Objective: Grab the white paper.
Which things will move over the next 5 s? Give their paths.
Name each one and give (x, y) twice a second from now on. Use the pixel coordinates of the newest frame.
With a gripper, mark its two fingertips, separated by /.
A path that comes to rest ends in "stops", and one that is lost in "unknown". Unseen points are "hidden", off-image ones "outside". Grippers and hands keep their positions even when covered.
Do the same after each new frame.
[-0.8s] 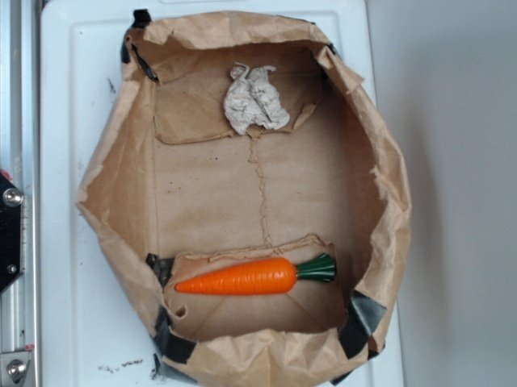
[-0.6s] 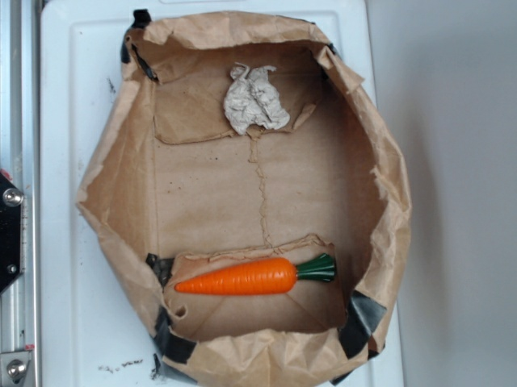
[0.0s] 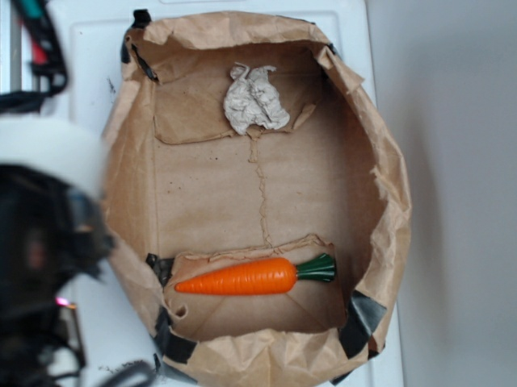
crumpled white paper: (255, 100) (255, 100) (255, 100) (255, 100) (255, 100) hidden hidden hidden (255, 100) (262, 97) (272, 91)
robot's right gripper: (46, 215)/(62, 345) (206, 189)/(270, 279) (234, 140)/(313, 193) (206, 165)/(276, 243) (208, 167)/(278, 246) (248, 147)/(328, 202) (248, 116)/(326, 158) (241, 122)/(308, 160) (246, 115)/(311, 149) (253, 97)/(318, 127) (266, 86)/(330, 113)

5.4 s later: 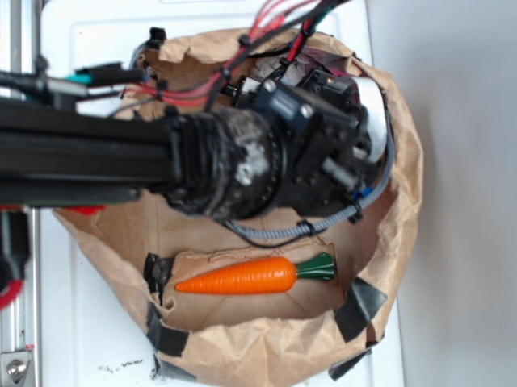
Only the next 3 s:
crumpled white paper: (281, 87) hidden hidden hidden hidden hidden (250, 134)
robot's right gripper: (274, 85)/(338, 108) (256, 96)/(328, 125) (255, 54)/(329, 80) (257, 36)/(327, 57) (264, 56)/(324, 78) (268, 64)/(315, 84) (259, 72)/(308, 96)

